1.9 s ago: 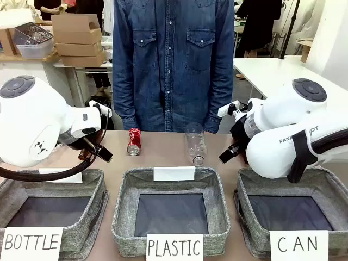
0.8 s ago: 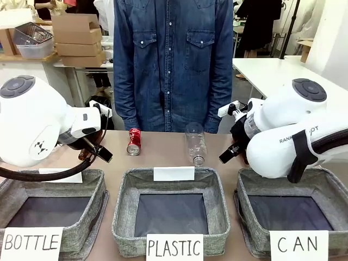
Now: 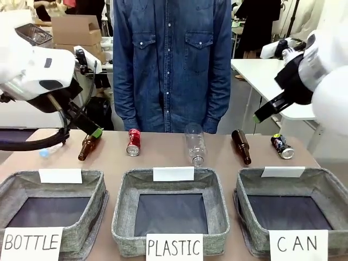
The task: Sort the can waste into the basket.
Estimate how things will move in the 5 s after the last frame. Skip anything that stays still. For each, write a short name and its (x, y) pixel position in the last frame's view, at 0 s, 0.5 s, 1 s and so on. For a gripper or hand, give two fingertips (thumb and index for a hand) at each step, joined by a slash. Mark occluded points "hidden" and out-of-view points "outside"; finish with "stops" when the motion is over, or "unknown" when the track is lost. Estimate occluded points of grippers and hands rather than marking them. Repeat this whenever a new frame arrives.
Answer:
brown glass bottle: (242, 146) (242, 146) (242, 146) (242, 146) (236, 138) (204, 98) (176, 63) (169, 50) (160, 66) (109, 136) (58, 207)
hand on the left: outside outside outside outside outside outside outside (157, 96)/(158, 107) (155, 61)/(162, 78) (112, 131)/(103, 148) (69, 201)/(44, 217)
hand on the right: outside outside outside outside (216, 112)/(216, 121) (197, 83)/(189, 96) (181, 57)/(166, 73) (176, 46)/(158, 59) (181, 56)/(169, 67) (193, 94)/(189, 100) (206, 132)/(210, 133)
robot's left gripper: (98, 132)/(81, 114) (60, 112)/(51, 117) (2, 71)/(15, 97) outside/(11, 99) outside/(12, 100) (71, 81)/(67, 102) (93, 82)/(87, 102) (27, 57)/(35, 85) (71, 68)/(73, 94) (22, 60)/(27, 89) outside
robot's right gripper: (282, 106)/(260, 118) (301, 120)/(288, 111) (339, 108)/(342, 77) (338, 113)/(341, 81) (341, 115)/(344, 84) stops

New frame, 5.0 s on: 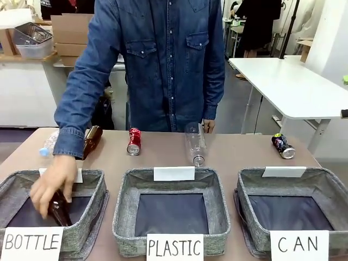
red soda can: (134, 141) (134, 141) (134, 141) (134, 141) (134, 141) (134, 141) (134, 141) (133, 137) (122, 129) (87, 123) (48, 118)
large clear plastic bottle: (196, 144) (196, 144) (196, 144) (196, 144) (196, 144) (196, 144) (196, 144) (197, 145) (189, 109) (180, 116) (173, 135)
hand on the left: (69, 201)/(44, 217) (83, 186)/(60, 201) (126, 111)/(116, 110) (138, 132)/(132, 138) outside outside outside outside outside outside outside
hand on the right: (206, 132)/(210, 133) (208, 133)/(212, 134) (214, 135)/(218, 138) outside (202, 138)/(207, 143) outside (194, 109)/(198, 117) (187, 128)/(201, 136) (190, 92)/(193, 114) (185, 99)/(188, 123) (177, 119)/(186, 143)
robot's left gripper: outside (1, 67)/(8, 97) outside (91, 83)/(80, 105) (129, 118)/(112, 129) (141, 137)/(123, 143) (140, 143)/(134, 144) (138, 143)/(135, 144) (131, 138)/(129, 138) (72, 127)/(71, 128) (24, 126)/(26, 127)

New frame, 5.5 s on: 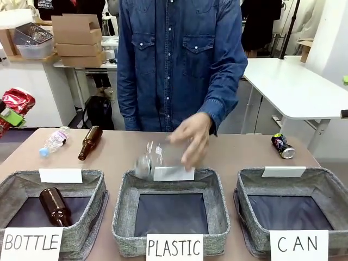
red soda can: (8, 113) (11, 117) hidden hidden (208, 157) (250, 170) (285, 182) (290, 193) (287, 212) stops
large clear plastic bottle: (165, 154) (173, 214) (175, 210) stops
hand on the left: outside outside outside outside outside outside outside outside (112, 133)/(96, 136) (155, 96)/(155, 105) (154, 73)/(166, 82)
hand on the right: (169, 140)/(184, 163) (166, 205)/(181, 218) (182, 140)/(184, 147) outside outside outside outside outside outside outside outside
robot's left gripper: (28, 127)/(30, 128) (25, 137)/(29, 137) outside (93, 147)/(96, 146) (245, 179)/(242, 178) (301, 192)/(298, 190) (299, 195)/(296, 193) (309, 203)/(293, 188) (308, 200)/(291, 185) (297, 190)/(279, 175) (242, 152)/(224, 144)
robot's right gripper: (341, 114)/(343, 83) (341, 114)/(343, 83) (341, 114)/(343, 83) outside outside outside outside outside outside outside outside

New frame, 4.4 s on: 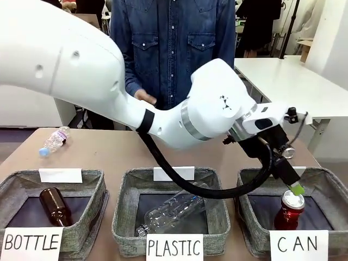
brown glass bottle: hidden hidden (159, 61) (93, 131) (40, 203) (36, 207) (33, 210) stops
hand on the left: (156, 101)/(153, 110) (154, 78)/(163, 87) (153, 54)/(174, 64) (97, 124)/(92, 136) (50, 192)/(26, 207) (53, 181)/(26, 195) (55, 172)/(26, 186) outside outside outside (65, 130)/(55, 129)
robot's left gripper: (301, 194)/(284, 178) (262, 167)/(242, 155) (123, 101)/(116, 114) outside outside outside outside outside (66, 142)/(66, 166) (65, 137)/(65, 161) (65, 137)/(65, 161)
robot's right gripper: outside outside outside (344, 118)/(340, 89) (339, 124)/(334, 93) (332, 128)/(322, 91) (333, 127)/(324, 91) (333, 127)/(324, 91) (333, 127)/(324, 91) (333, 127)/(325, 90) (331, 133)/(315, 102)

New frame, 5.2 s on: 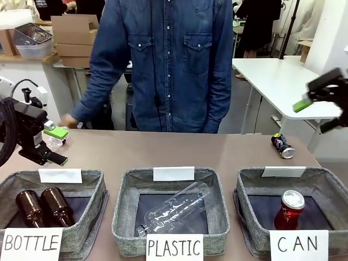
small water bottle with blue cap: (55, 141) (55, 142) (160, 92) (171, 57) (168, 69) (141, 177) (140, 209) (144, 208) stops
black Pepsi can: (283, 146) (283, 146) (283, 146) (283, 146) (283, 146) (283, 146) (283, 146) (282, 147) (283, 142) (293, 127) (312, 146)
hand on the left: (65, 130)/(55, 129) (67, 144)/(47, 139) (159, 83)/(170, 102) (162, 60)/(184, 54) (156, 76)/(181, 71) (150, 158)/(134, 172) (152, 167)/(145, 175) (148, 121)/(144, 126) (132, 127)/(127, 132) outside outside
robot's right gripper: (322, 129)/(296, 110) (329, 114)/(299, 107) (327, 115)/(300, 110) (305, 136)/(282, 132) (295, 146)/(275, 142) (296, 150)/(275, 146) (285, 149)/(280, 148) (286, 149)/(277, 147) (285, 146)/(277, 144) (297, 126)/(288, 123) (324, 144)/(320, 143)

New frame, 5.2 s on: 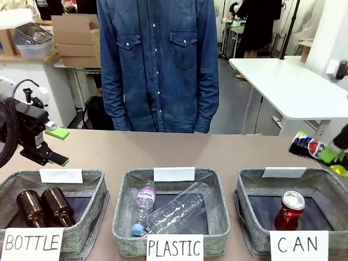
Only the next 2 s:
red soda can: (289, 212) (289, 212) (283, 219) (269, 226) (269, 226)
black Pepsi can: (319, 154) (316, 156) (301, 194) (304, 210) (305, 210)
robot's right gripper: (326, 158)/(324, 159) (322, 156)/(320, 160) (323, 147)/(317, 153) (323, 146)/(317, 152) (315, 139)/(311, 129)

